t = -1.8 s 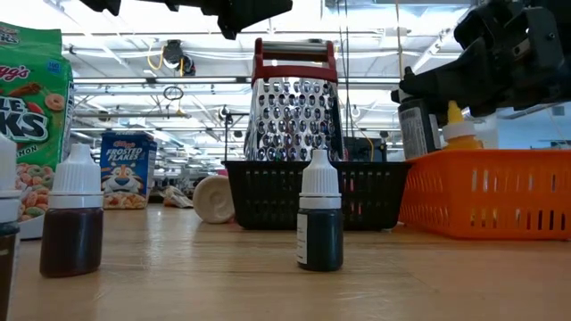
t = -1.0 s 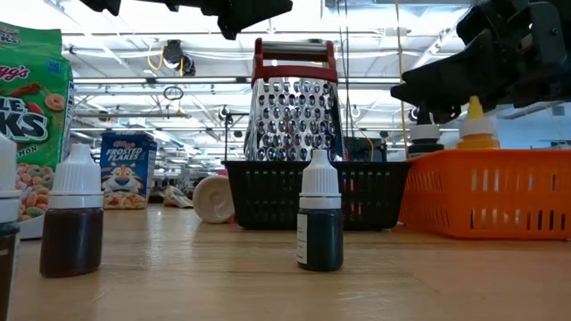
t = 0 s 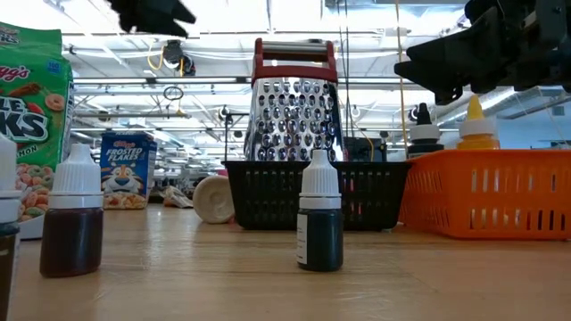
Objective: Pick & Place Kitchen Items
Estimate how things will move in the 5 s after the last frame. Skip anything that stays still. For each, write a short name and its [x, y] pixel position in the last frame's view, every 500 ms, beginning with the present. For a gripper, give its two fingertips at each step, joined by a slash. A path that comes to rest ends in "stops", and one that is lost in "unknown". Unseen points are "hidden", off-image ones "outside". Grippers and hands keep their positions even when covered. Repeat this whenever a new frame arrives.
blue Frosted Flakes box: [128, 170] [128, 170] [128, 170] [128, 170] [128, 170] [128, 168] [128, 163] [168, 73] [220, 27] [269, 0] [287, 0]
robot's left gripper: [189, 34]/[197, 23] [156, 81]/[167, 81] [136, 111]/[147, 112] [129, 134]/[134, 137] [125, 154]/[128, 158] [126, 158]/[127, 159] [127, 153]/[127, 153] [165, 64]/[166, 61] outside outside outside
robot's right gripper: [407, 57]/[397, 70] [407, 57]/[397, 69] [407, 56]/[397, 69] [411, 51]/[398, 65] [411, 50]/[398, 65] [411, 50]/[398, 65] [411, 51]/[398, 65] [405, 46]/[394, 60] [401, 21]/[392, 37] outside/[356, 7] outside

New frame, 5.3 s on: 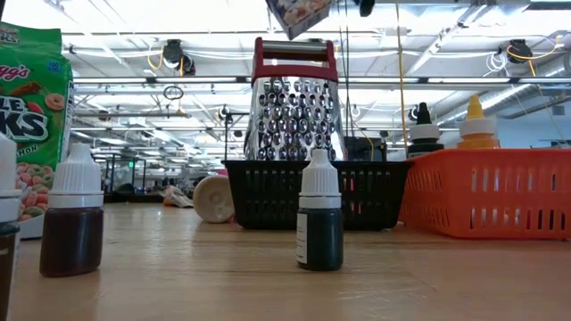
blue Frosted Flakes box: [293, 0] [293, 0] [291, 0] [289, 1] [289, 0] [309, 11] [332, 32] [347, 77] [341, 111] [337, 132] [336, 134]
robot's left gripper: outside outside outside outside outside outside [234, 20]/[235, 19] [227, 68]/[228, 67] [210, 88]/[211, 88] [202, 114]/[204, 114] [206, 115]/[208, 114]
robot's right gripper: outside outside outside outside outside [305, 11]/[305, 11] [341, 14]/[341, 15] [346, 67]/[346, 68] [338, 98]/[338, 98] [332, 118]/[332, 118] [331, 122]/[333, 123]

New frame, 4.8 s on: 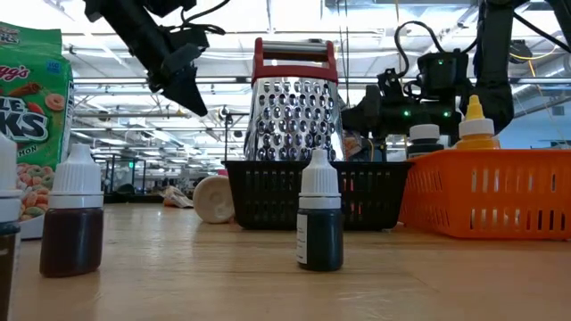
robot's left gripper: [206, 115]/[207, 115] [207, 114]/[209, 114] [207, 114]/[209, 114] [188, 130]/[190, 130] [160, 164]/[159, 168] [164, 186]/[156, 198] [170, 190]/[163, 200] [172, 193]/[164, 200] [179, 196]/[171, 204] [187, 200]/[180, 207] [181, 206]/[180, 206]
robot's right gripper: [332, 118]/[333, 119] [331, 120]/[335, 123] [330, 119]/[334, 123] [333, 104]/[336, 109] [362, 69]/[362, 75] [369, 61]/[369, 68] [369, 64]/[368, 71] [368, 69]/[367, 76] stops

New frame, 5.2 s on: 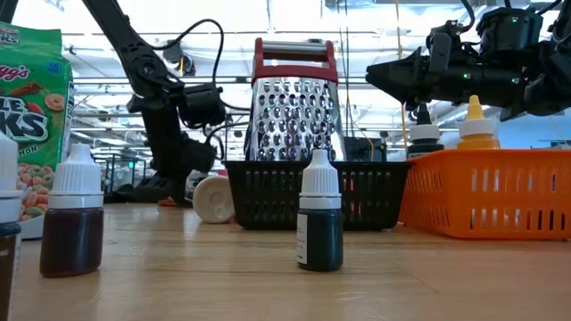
orange taco seasoning packet: [175, 199] [191, 154] [200, 93] [203, 35] [206, 3] [241, 3] [292, 29] [308, 67] [314, 103] [315, 121] [318, 173]
robot's left gripper: [182, 202]/[182, 202] [190, 151]/[190, 151] [194, 86]/[194, 86] [195, 12]/[195, 12] outside outside outside [290, 59]/[290, 59] [301, 90]/[301, 90] [303, 105]/[303, 105] [302, 108]/[303, 105]

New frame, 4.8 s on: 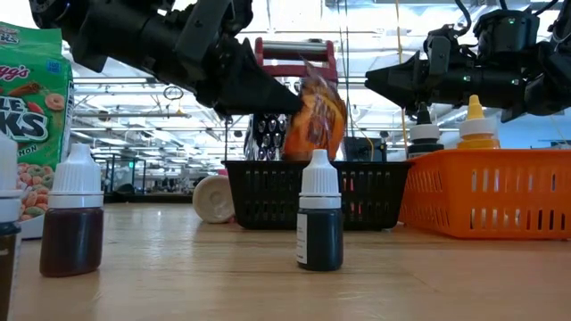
orange taco seasoning packet: [315, 125] [319, 197] stops
robot's left gripper: [302, 108]/[303, 106] [301, 110]/[303, 107] [264, 104]/[266, 98] [213, 130]/[218, 123] [211, 148]/[217, 141] [204, 155]/[219, 141] [197, 164]/[226, 140] [191, 190]/[228, 166] [193, 189]/[230, 166] [192, 213]/[232, 192] [188, 221]/[227, 202]

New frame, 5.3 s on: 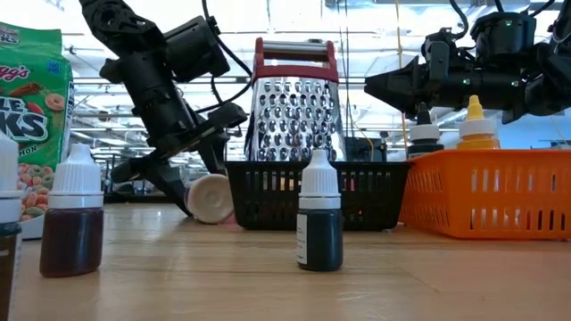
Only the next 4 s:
spice jar with purple label: [211, 198] [194, 193] [163, 155] [188, 85] [207, 60] [232, 44] [275, 65] [292, 80] [311, 99]
robot's left gripper: [191, 220]/[220, 206] [175, 223]/[203, 211] [172, 175]/[197, 160] [213, 105]/[227, 79] [235, 49]/[238, 20] [258, 30]/[260, 7] [292, 35]/[297, 18] [306, 47]/[312, 41] [330, 58]/[338, 62]

